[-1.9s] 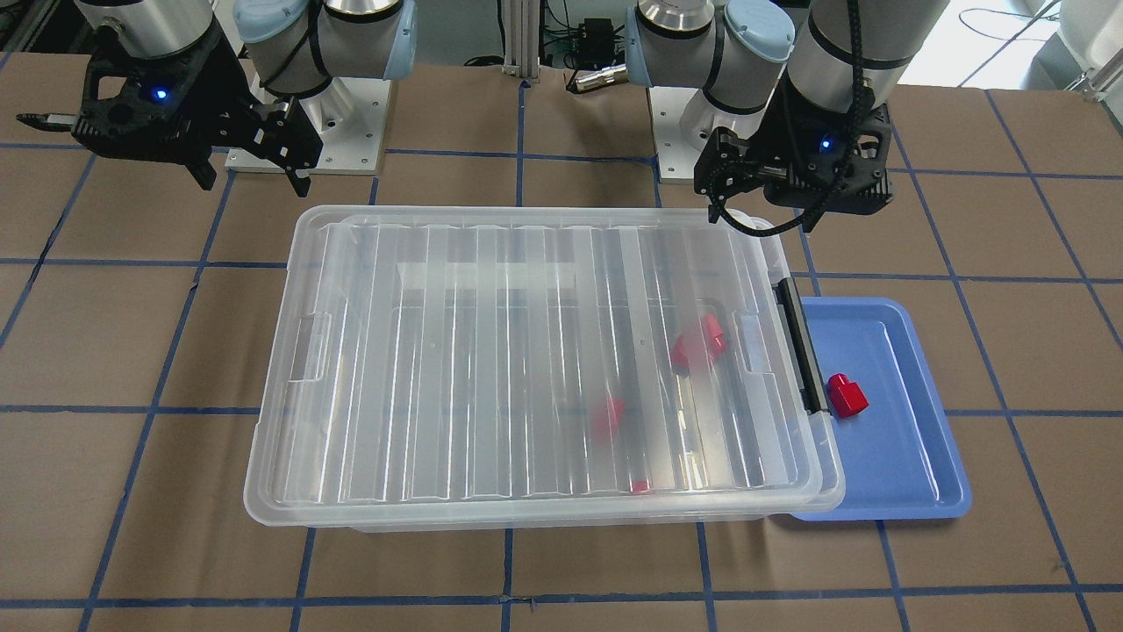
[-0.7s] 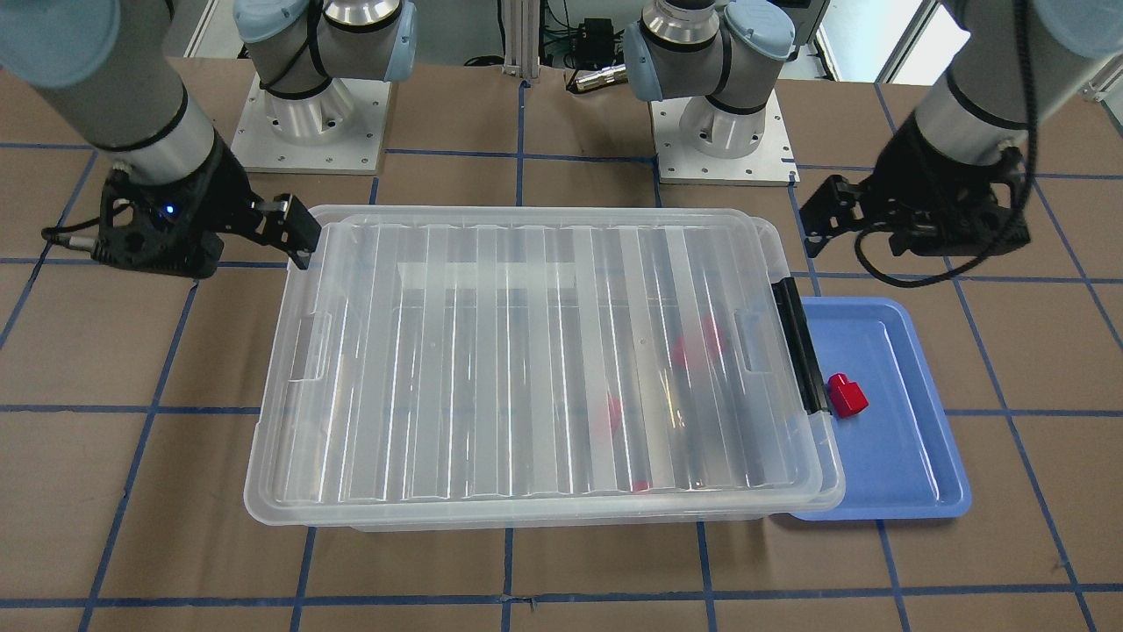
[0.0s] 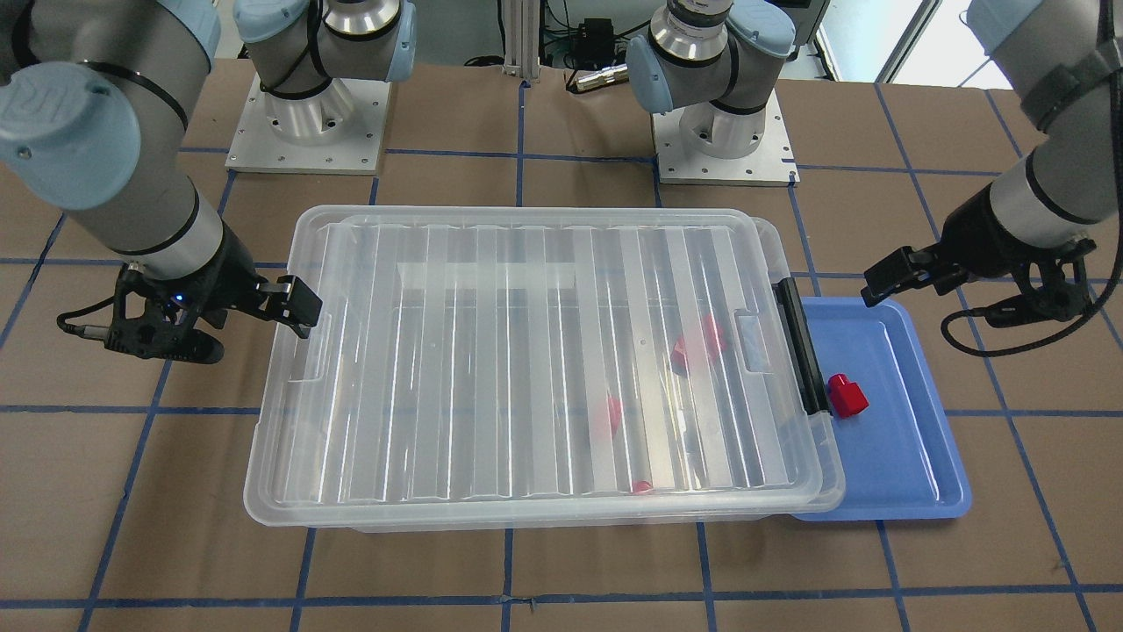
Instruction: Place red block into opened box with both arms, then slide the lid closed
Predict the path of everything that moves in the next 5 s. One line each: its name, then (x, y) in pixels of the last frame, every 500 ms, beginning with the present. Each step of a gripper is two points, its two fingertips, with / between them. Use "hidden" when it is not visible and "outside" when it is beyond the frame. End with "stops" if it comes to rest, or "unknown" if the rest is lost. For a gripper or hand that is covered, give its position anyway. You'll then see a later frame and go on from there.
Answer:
red block: (848, 395) (848, 395) (848, 395) (850, 394) (860, 392) (870, 390) (830, 377) (778, 361) (748, 363) (733, 375) (717, 388)
clear plastic lid: (533, 360) (514, 361) (495, 361) (473, 362) (443, 363) (413, 363) (390, 363) (368, 363) (359, 363) stops
robot's left gripper: (933, 310)/(872, 323) (910, 354)/(854, 366) (887, 373)/(837, 385) (872, 383)/(828, 393) (870, 394)/(830, 404) (868, 396)/(848, 401) (905, 370)/(881, 376) (801, 342)/(772, 346) (747, 381)/(720, 383) (722, 392)/(696, 394) (726, 398)/(700, 398)
robot's right gripper: (304, 345)/(227, 336) (295, 359)/(220, 349) (265, 365)/(190, 353) (227, 369)/(148, 357) (195, 372)/(114, 362) (162, 372)/(81, 364) (135, 372)/(52, 365) (117, 371)/(32, 367) (106, 372)/(19, 367) (93, 370)/(3, 364) (54, 336)/outside

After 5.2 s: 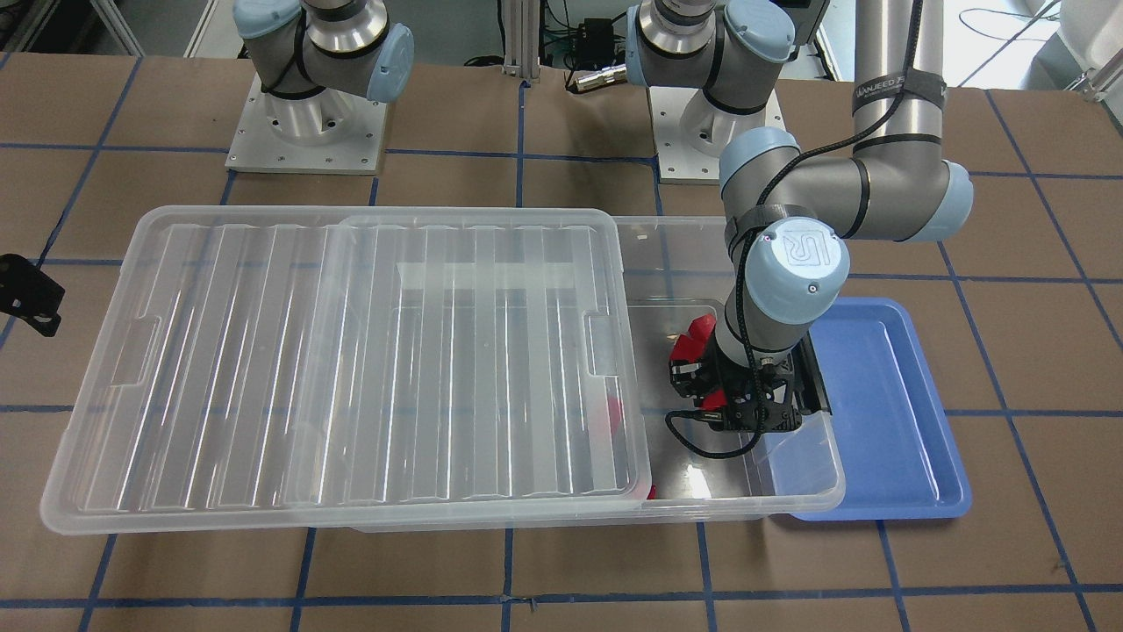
robot's left gripper: (720, 401)/(695, 401) (714, 398)/(691, 399) (720, 404)/(687, 405) (753, 392)/(685, 393) (818, 307)/(734, 309) (823, 244)/(735, 241) (786, 237)/(701, 230) stops
robot's right gripper: (50, 325)/outside (51, 318)/outside (55, 319)/outside (52, 319)/outside (52, 318)/outside (56, 325)/outside (68, 328)/outside (73, 341)/outside (78, 345)/outside (85, 348)/(1, 343) (106, 349)/(21, 346)

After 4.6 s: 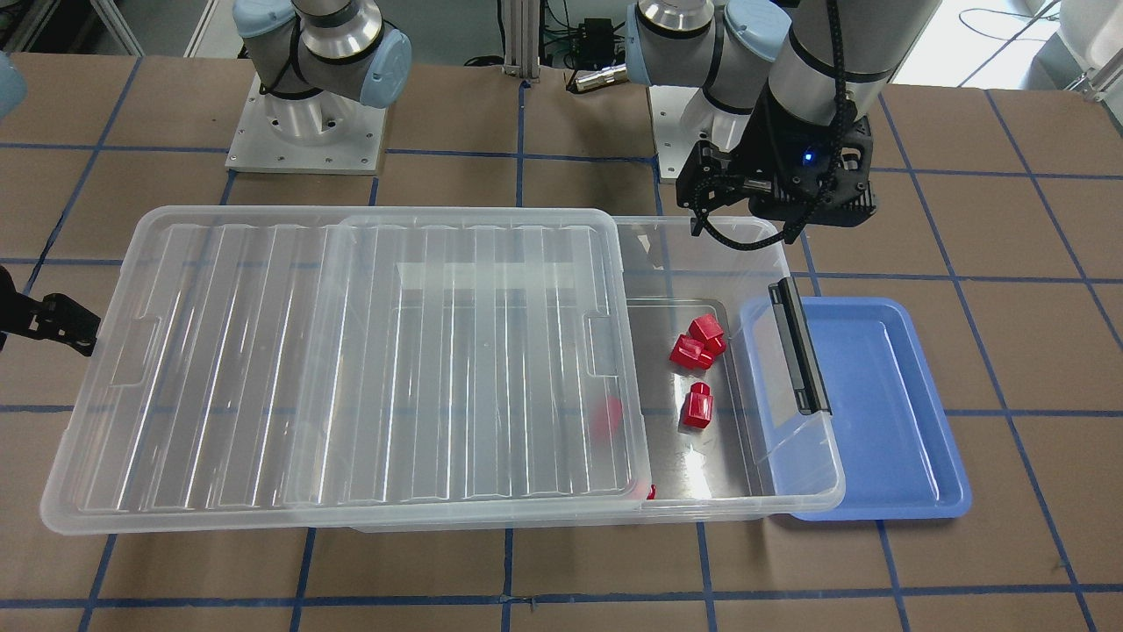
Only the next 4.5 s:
clear plastic lid: (356, 363) (379, 363) (429, 363) (480, 363) (519, 362) (528, 362) (537, 362) stops
robot's right gripper: (89, 348)/(4, 344) (114, 349)/(29, 348) (157, 356)/(74, 354) (214, 360)/(132, 355) (255, 359)/(174, 353) (273, 359)/(193, 354) (264, 353)/(182, 348) (254, 299)/(169, 291) (279, 248)/(196, 241) (294, 234)/(208, 225)

